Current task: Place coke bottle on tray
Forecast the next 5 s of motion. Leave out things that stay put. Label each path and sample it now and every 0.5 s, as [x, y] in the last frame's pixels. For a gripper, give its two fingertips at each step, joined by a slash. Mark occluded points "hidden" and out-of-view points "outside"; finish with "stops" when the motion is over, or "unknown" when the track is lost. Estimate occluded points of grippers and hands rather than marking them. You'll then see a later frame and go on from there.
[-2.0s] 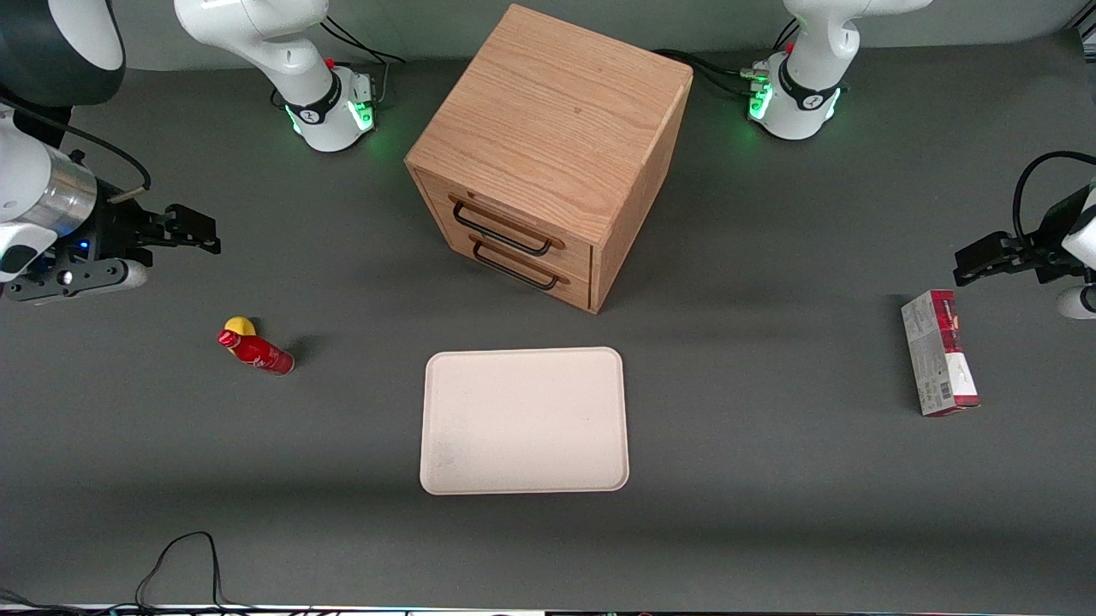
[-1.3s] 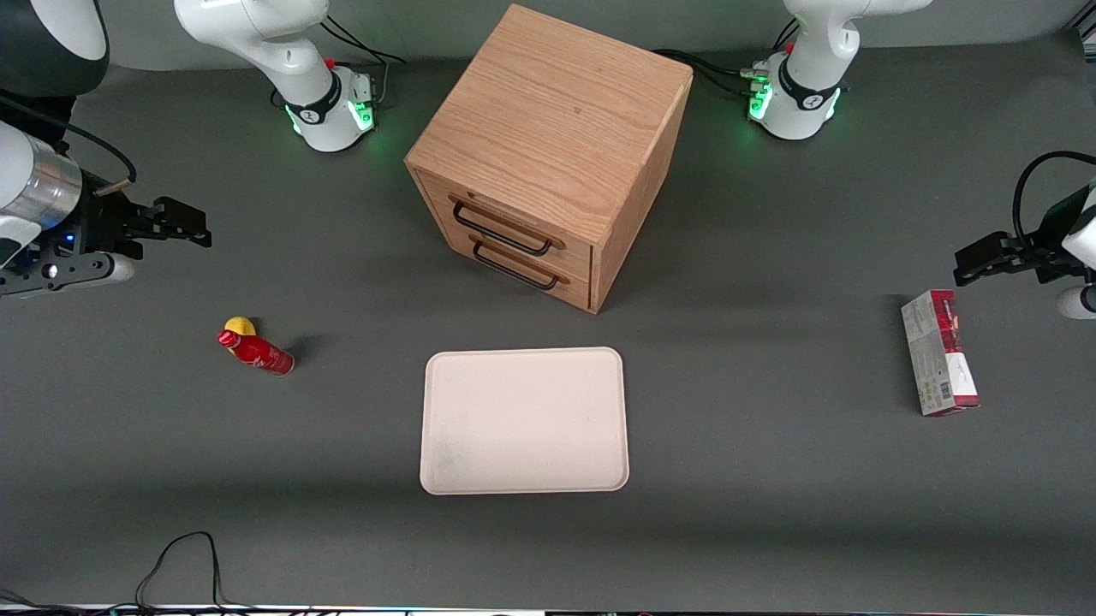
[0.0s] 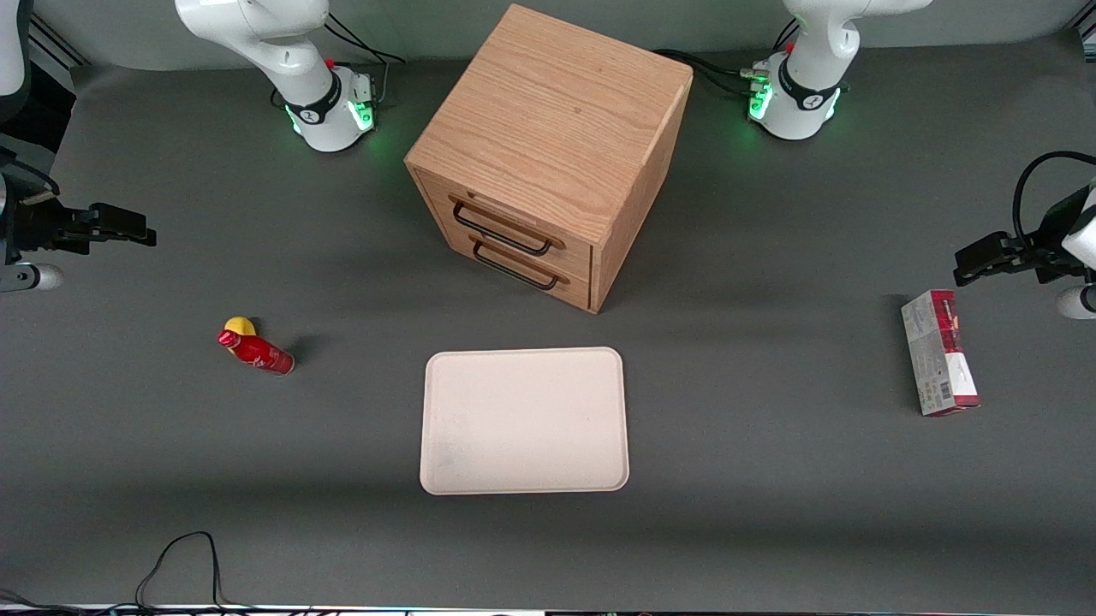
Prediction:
red coke bottle: [259, 352] [259, 352] [259, 352] [259, 352] [259, 352] [259, 352] [259, 352] [259, 352] [259, 354] [229, 344] [190, 322]
gripper: [92, 248]/[153, 240] [81, 251]/[143, 241] [131, 295]/[187, 285] [166, 322]/[218, 314] [201, 348]/[251, 340] [205, 350]/[255, 342] [210, 346]/[259, 338] [223, 345]/[251, 341] [230, 345]/[246, 343] [201, 341]/[219, 339] [134, 304]/[155, 301]

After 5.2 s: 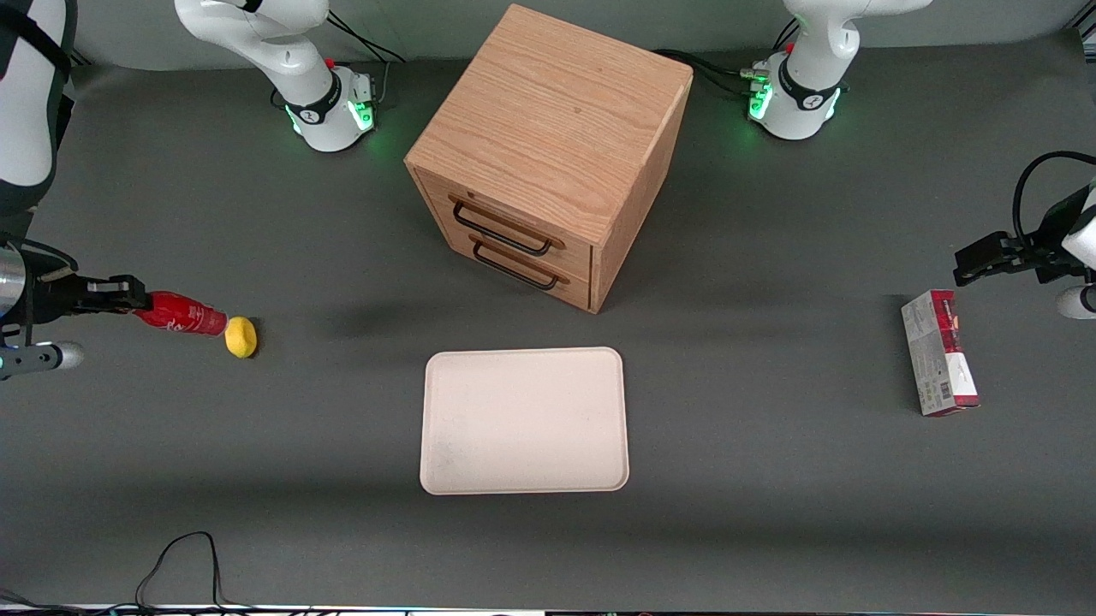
red coke bottle: [178, 313] [257, 353] [357, 408] [409, 438] [423, 448] [428, 450] [438, 448] stops
gripper: [130, 307]/[151, 304] [202, 340]/[222, 340] [326, 401]/[343, 406] [391, 435]/[407, 440] [397, 436]/[413, 441] [401, 439]/[417, 444] [403, 433]/[436, 444] [393, 430]/[441, 446] [386, 430]/[434, 447] [308, 388]/[363, 396] [211, 299]/[269, 294]

